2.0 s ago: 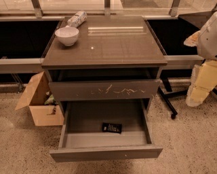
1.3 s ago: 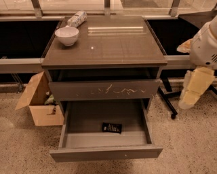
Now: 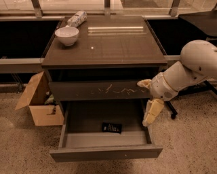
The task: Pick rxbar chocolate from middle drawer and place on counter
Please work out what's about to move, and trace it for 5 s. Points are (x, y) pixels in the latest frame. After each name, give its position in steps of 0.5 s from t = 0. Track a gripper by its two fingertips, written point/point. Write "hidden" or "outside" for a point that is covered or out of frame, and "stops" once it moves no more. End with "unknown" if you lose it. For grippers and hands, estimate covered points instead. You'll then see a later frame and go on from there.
robot gripper with yellow fingers: (138, 84)/(145, 125) (132, 89)/(140, 128) (125, 96)/(134, 131) (123, 101)/(130, 134) (120, 103)/(125, 136) (119, 105)/(121, 138) (119, 109)/(120, 141) (117, 110)/(116, 140) (116, 112)/(113, 141) (115, 114)/(112, 140) (113, 117)/(110, 134)

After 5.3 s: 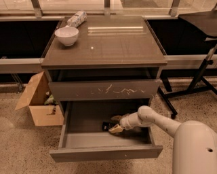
black rxbar chocolate bar: (112, 127) (112, 125) (113, 123) (113, 121) (112, 120) (109, 122) (110, 122) (110, 121) (112, 115) (114, 108) (116, 104)
robot gripper with yellow fingers: (112, 119)/(109, 130) (110, 119)/(109, 128) (110, 117)/(109, 126) (109, 115)/(109, 125) (108, 115)/(109, 124) (105, 116)/(107, 127) (105, 117)/(108, 129) (105, 115)/(108, 127) (106, 109)/(110, 122) (108, 101)/(114, 115) (110, 97)/(116, 111)

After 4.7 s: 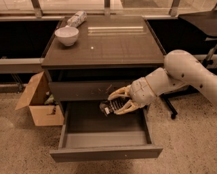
black rxbar chocolate bar: (115, 105) (121, 93) (134, 62) (134, 59) (135, 54) (139, 46) (143, 42) (142, 40) (136, 35) (132, 32) (131, 33)
robot gripper with yellow fingers: (108, 99)/(115, 113) (114, 86)/(120, 100) (127, 54)/(133, 69) (127, 52)/(133, 67) (128, 47)/(133, 60) (132, 38)/(136, 51) (137, 34)/(139, 47) (136, 33)/(137, 45) (132, 27)/(132, 39) (130, 24)/(128, 35) (129, 25)/(126, 35)

